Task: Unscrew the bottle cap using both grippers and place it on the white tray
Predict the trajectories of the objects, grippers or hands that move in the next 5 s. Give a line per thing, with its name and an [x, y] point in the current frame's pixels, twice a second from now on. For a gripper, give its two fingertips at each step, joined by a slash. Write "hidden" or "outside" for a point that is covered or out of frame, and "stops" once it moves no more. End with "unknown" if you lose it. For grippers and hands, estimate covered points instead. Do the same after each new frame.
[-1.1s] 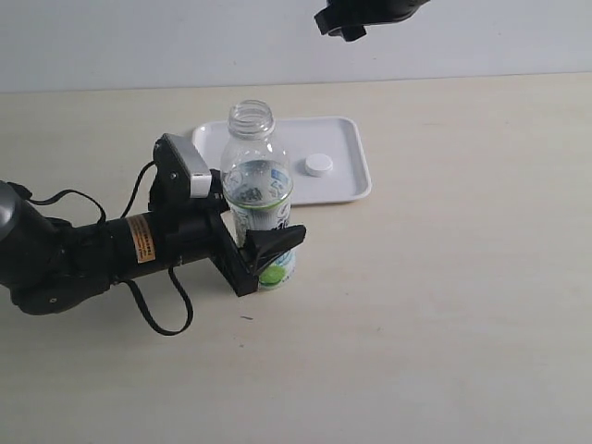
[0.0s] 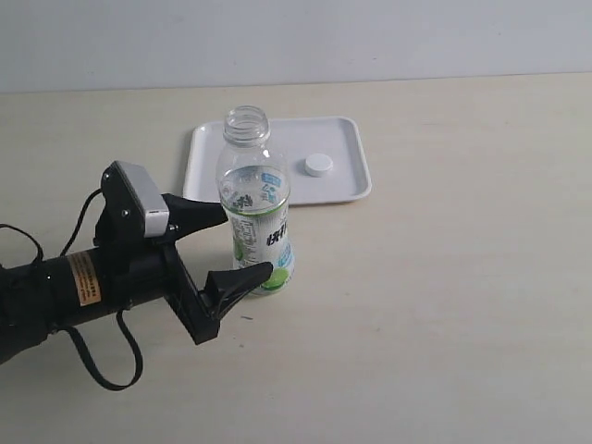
robot's left gripper: [232, 214]/[273, 267] [230, 256]/[231, 258] [171, 209]/[171, 209] [74, 185]/[75, 185] outside outside outside outside outside outside outside
robot's right gripper: outside outside [571, 23]/[572, 23] [588, 8]/[589, 8] stops

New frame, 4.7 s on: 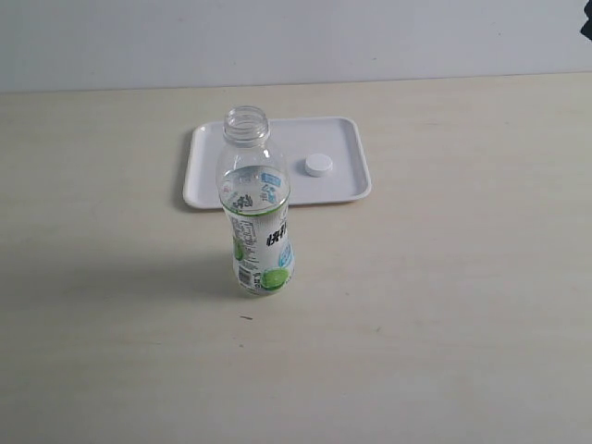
robot's right gripper: [589, 6]/[590, 6] [589, 6]/[590, 6] [589, 6]/[590, 6] [590, 5]/[590, 4] outside outside outside outside outside stops

